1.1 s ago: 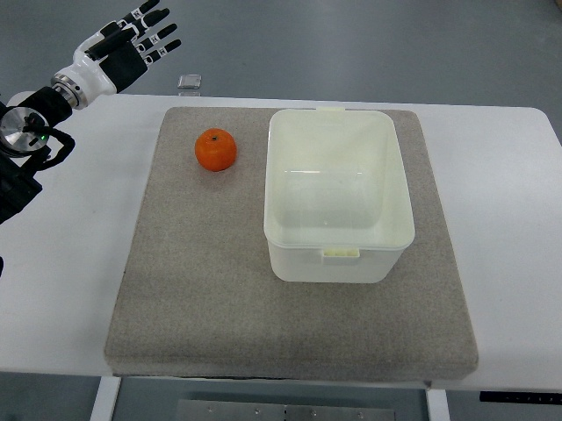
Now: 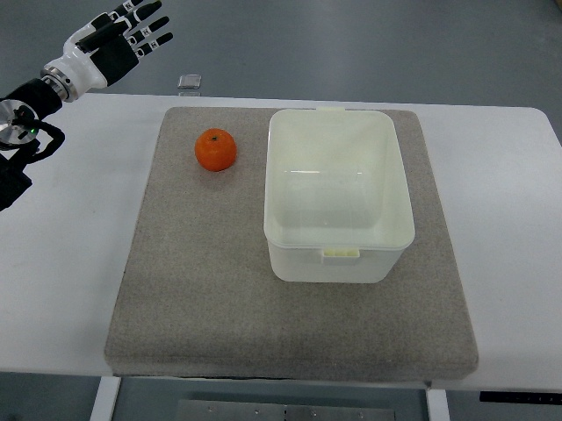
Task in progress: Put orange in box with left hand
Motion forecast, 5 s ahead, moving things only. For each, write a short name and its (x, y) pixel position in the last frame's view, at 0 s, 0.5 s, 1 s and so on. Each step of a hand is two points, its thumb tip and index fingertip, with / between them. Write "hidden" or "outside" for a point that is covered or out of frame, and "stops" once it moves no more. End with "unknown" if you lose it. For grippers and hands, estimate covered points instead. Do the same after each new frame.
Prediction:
orange: (215, 150) (215, 150) (215, 150) (215, 150) (216, 150) (215, 150) (212, 120) (237, 100) (281, 109) (337, 159) (333, 174)
left robot hand: (157, 6)/(149, 0) (192, 84)/(190, 47) (201, 135)/(214, 83) (207, 160)/(232, 108) (210, 175)/(241, 124) (210, 175)/(236, 134) (208, 146)/(232, 111) (228, 130)/(262, 92) (266, 141)/(312, 103) (315, 185)/(368, 158) (311, 195)/(362, 171)

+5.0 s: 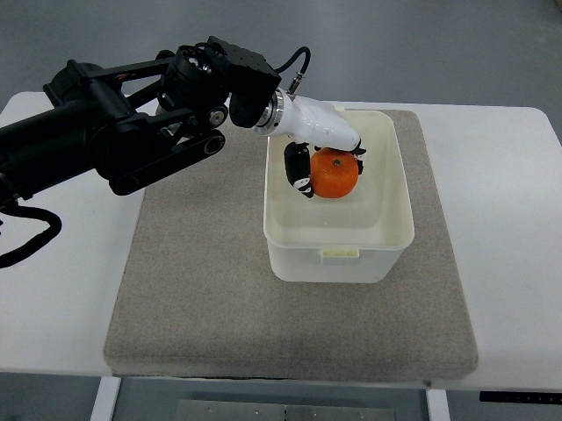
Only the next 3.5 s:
orange: (333, 173) (342, 198) (291, 173) stops
left robot hand: (311, 196)/(361, 172) (323, 189)/(394, 148) (316, 166)/(386, 104) (291, 67)/(286, 2) (245, 58)/(240, 12) (199, 49)/(194, 22) (172, 43)/(167, 27) (173, 42)/(168, 25)

